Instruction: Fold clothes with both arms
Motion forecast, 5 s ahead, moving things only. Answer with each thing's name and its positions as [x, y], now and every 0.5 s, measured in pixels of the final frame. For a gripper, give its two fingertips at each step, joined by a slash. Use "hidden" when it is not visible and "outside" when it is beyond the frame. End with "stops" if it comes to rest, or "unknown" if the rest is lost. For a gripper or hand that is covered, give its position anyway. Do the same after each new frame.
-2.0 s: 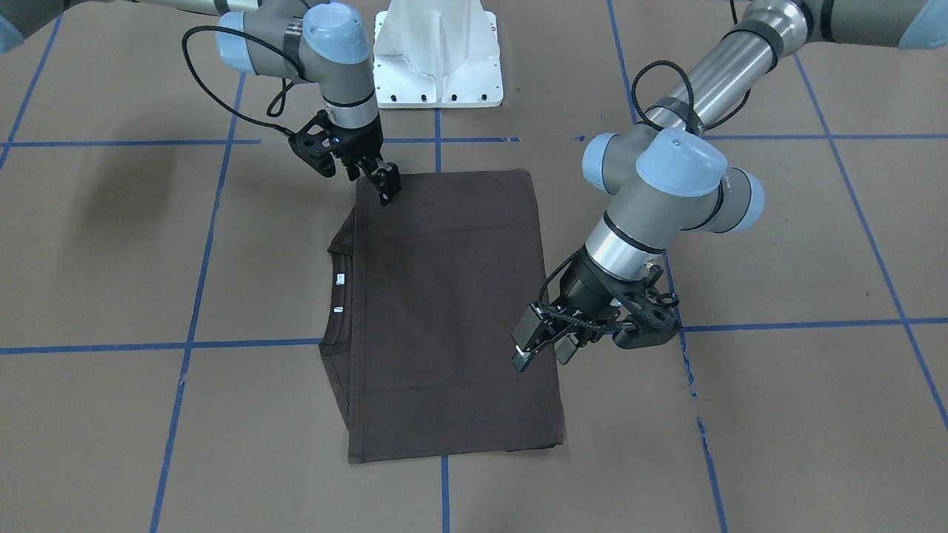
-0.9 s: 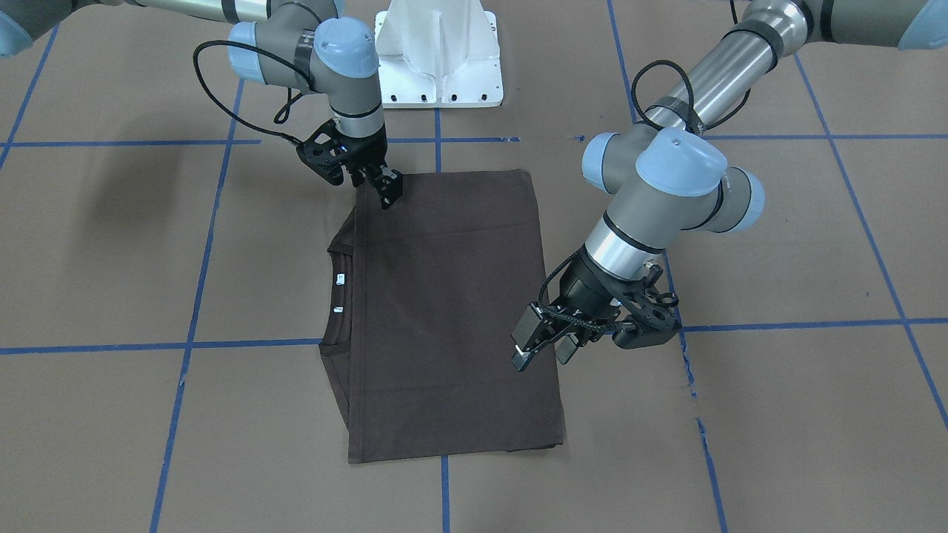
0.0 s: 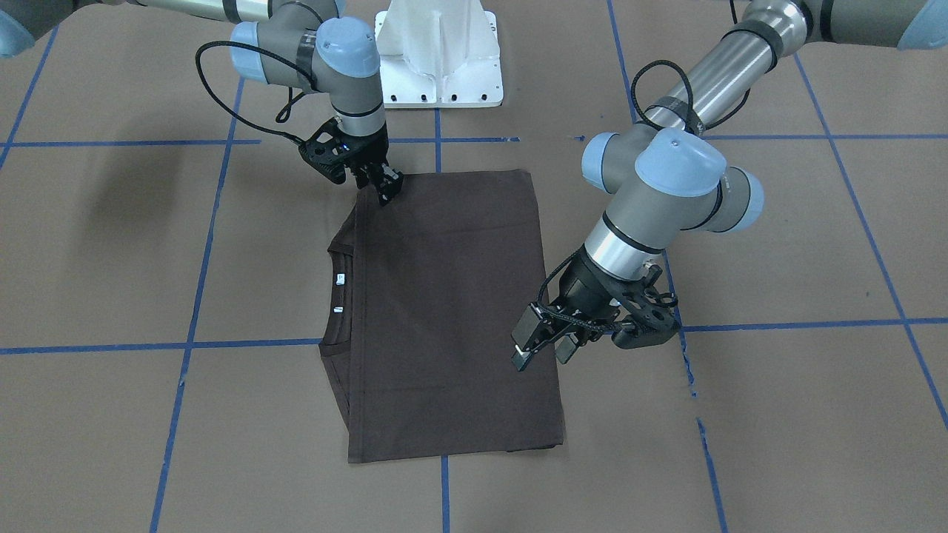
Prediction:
dark brown T-shirt: [446, 314] [446, 314] [446, 313] [446, 310] [445, 309] [445, 308] [444, 306] [444, 301] [440, 296] [435, 291] [432, 294]
robot's left gripper: [558, 361]/[519, 366] [560, 360]/[520, 366] [559, 347]/[521, 352] [528, 228]/[496, 233] [539, 182]/[511, 189] [538, 174]/[511, 181] [533, 173]/[513, 179] [522, 174]/[521, 174] [515, 128]/[514, 129] [513, 153]/[512, 153] [534, 258]/[533, 259]
robot's right gripper: [385, 204]/[365, 189] [379, 202]/[371, 196] [378, 197]/[376, 195] [379, 187]/[377, 186] [378, 186]/[376, 184] [379, 185]/[377, 184] [379, 184]/[377, 183] [380, 183]/[378, 182] [360, 151]/[358, 149] [346, 171]/[344, 169] [361, 271]/[359, 269]

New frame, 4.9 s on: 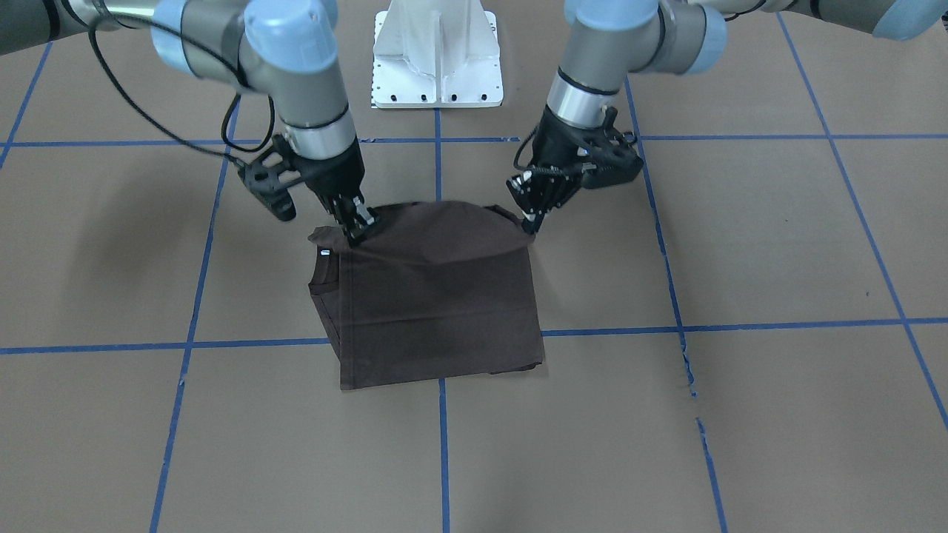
dark brown T-shirt: [431, 287] [434, 312] [434, 318] stops
robot's left gripper: [529, 231]/[528, 231] [554, 345]/[552, 346] [639, 386]/[595, 394] [806, 361]/[748, 352] outside outside outside outside outside outside outside
robot's right gripper: [357, 242]/[354, 240] [362, 355]/[358, 351] [345, 439]/[301, 411] [190, 432]/[141, 405] outside outside outside outside outside outside outside

